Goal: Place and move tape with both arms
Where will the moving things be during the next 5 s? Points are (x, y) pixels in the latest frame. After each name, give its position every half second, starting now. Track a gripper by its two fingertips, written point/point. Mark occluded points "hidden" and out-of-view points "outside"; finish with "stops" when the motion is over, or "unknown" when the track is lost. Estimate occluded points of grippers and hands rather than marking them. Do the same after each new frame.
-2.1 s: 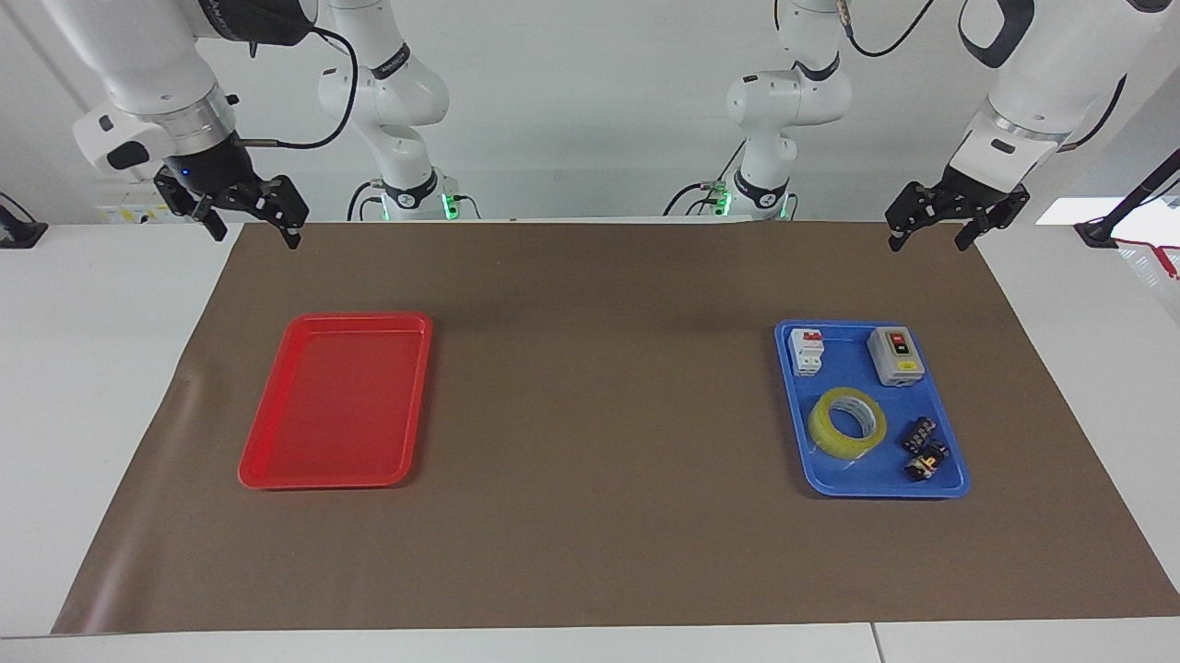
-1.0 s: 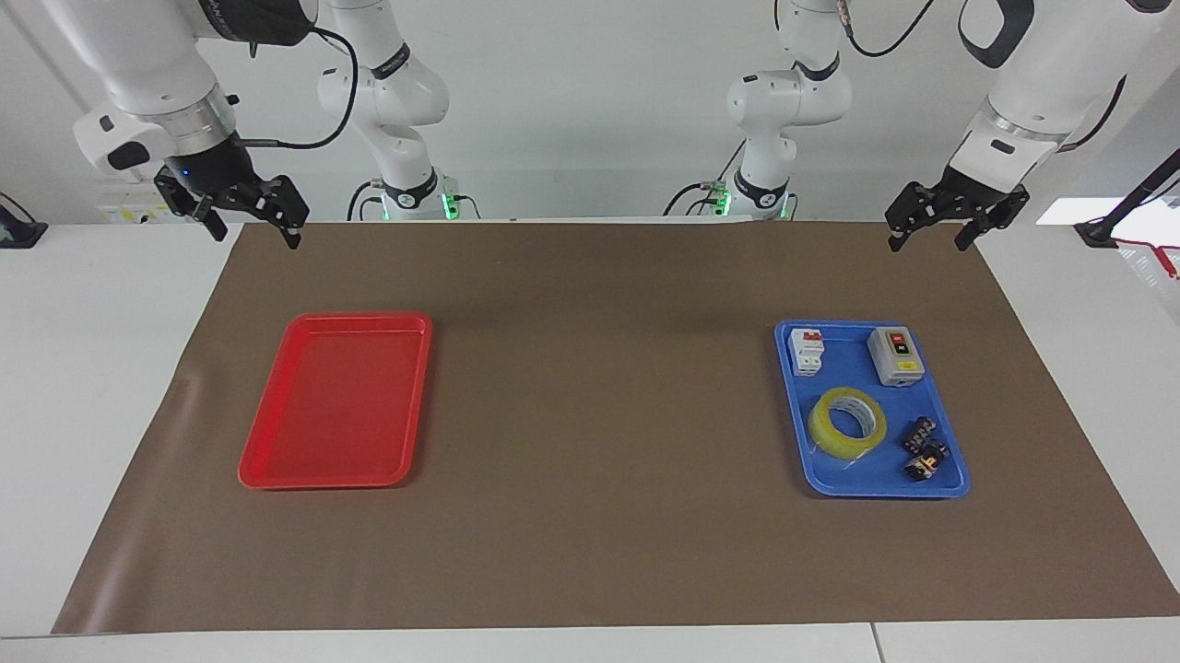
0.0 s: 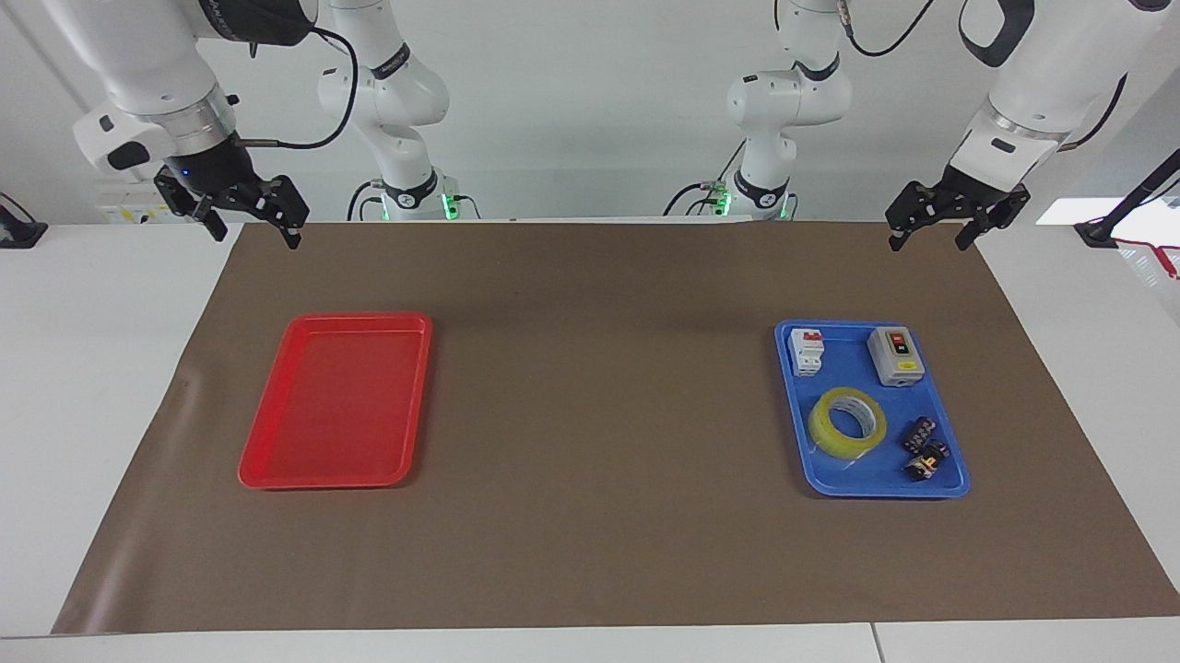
yellow tape roll: (846, 422) (846, 422) (846, 422) (846, 422) (846, 422) (846, 422) (846, 422) (846, 422) (846, 421) (846, 418) (844, 397)
robot's left gripper: (899, 245)/(961, 243) (901, 243)/(963, 242) (901, 240)/(964, 239) (901, 240)/(964, 239) (898, 292)/(959, 290) (873, 370)/(928, 368) (862, 403)/(914, 399) (858, 422)/(898, 419) (868, 426)/(880, 425) (869, 422)/(879, 421) (869, 398)/(881, 397)

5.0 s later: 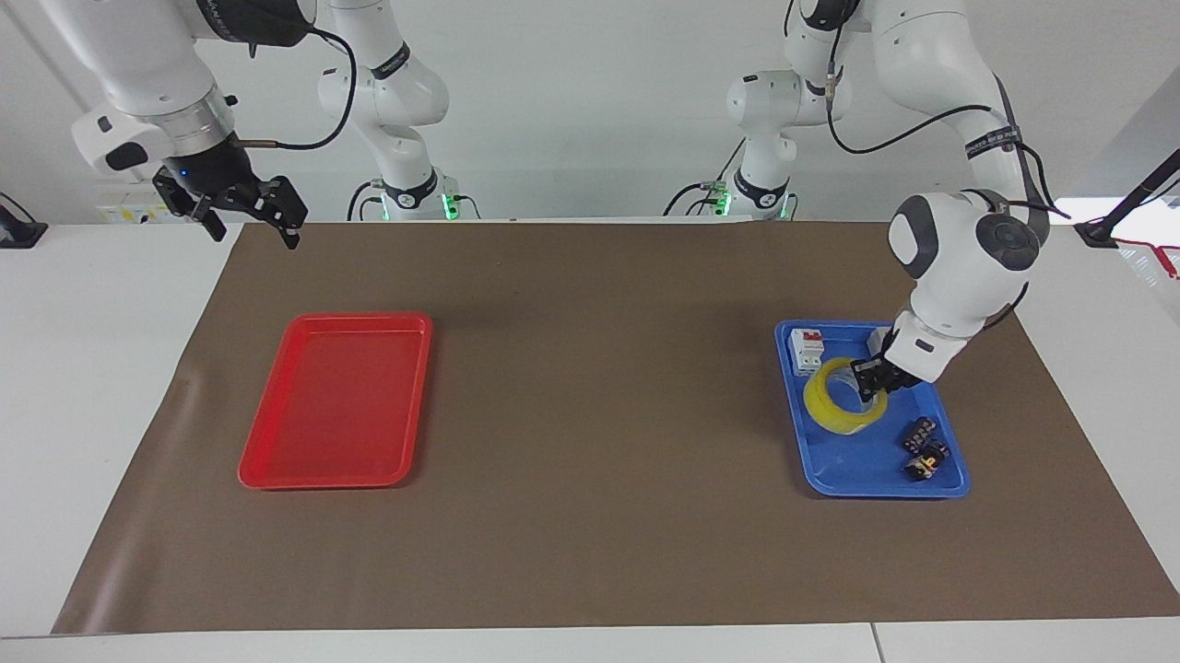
yellow tape roll: (844, 396) (738, 387) (656, 382) (626, 397) (614, 400) stops
robot's left gripper: (868, 397)/(879, 396) (760, 386)/(771, 384) (677, 382)/(688, 380) (646, 396)/(657, 393) (635, 399)/(646, 396) (629, 399)/(649, 395) (653, 402)/(702, 388) (735, 381)/(788, 366) (824, 340)/(880, 331) (878, 298)/(937, 291) (902, 270)/(961, 265)
robot's right gripper: (222, 236)/(290, 243) (222, 236)/(290, 243) (222, 236)/(290, 243) (222, 236)/(290, 243) (222, 236)/(290, 243) (222, 236)/(290, 243) (222, 236)/(290, 243) (236, 244)/(305, 248) (330, 290)/(398, 283) (479, 336)/(540, 329) (550, 368)/(605, 361)

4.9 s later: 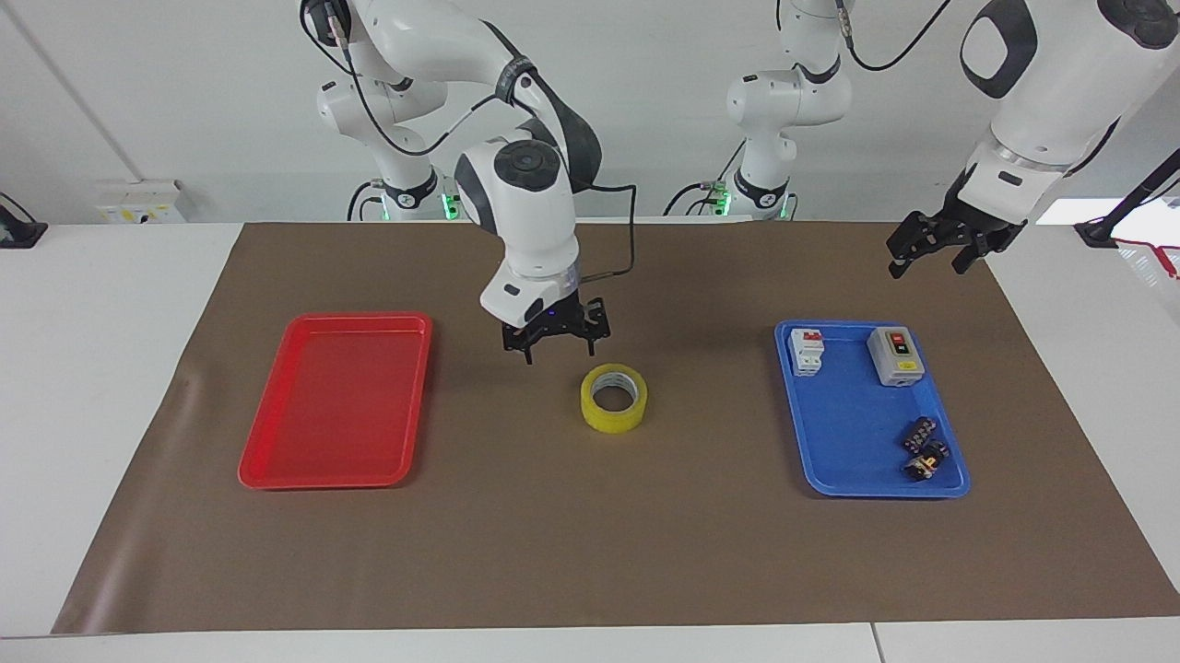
yellow tape roll: (612, 398) (612, 398) (612, 398) (612, 398) (612, 398) (606, 394) (593, 398) (488, 383) (385, 385) (343, 384) (349, 383)
robot's right gripper: (531, 360)/(587, 353) (560, 396)/(612, 388) (555, 403)/(604, 393) (553, 405)/(602, 394) (556, 407)/(600, 396) (574, 407)/(587, 404) (560, 409)/(573, 407) (452, 393)/(466, 392) (343, 394)/(357, 393) (312, 394)/(325, 392) (318, 393)/(331, 391)

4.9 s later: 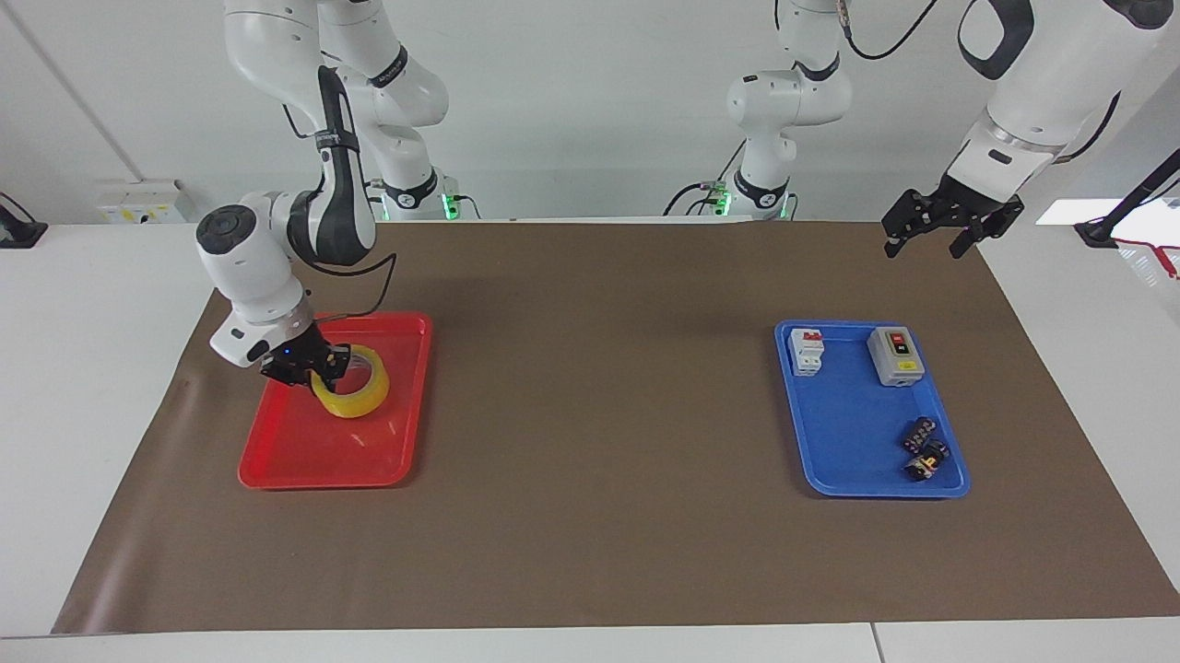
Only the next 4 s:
robot's right gripper: (318, 393)/(331, 391) (321, 399)/(334, 397) (312, 402)/(341, 397) (289, 388)/(347, 384) (248, 300)/(313, 304) (232, 239)/(299, 246) (236, 230)/(304, 237) (251, 237)/(320, 242) (238, 239)/(308, 242)

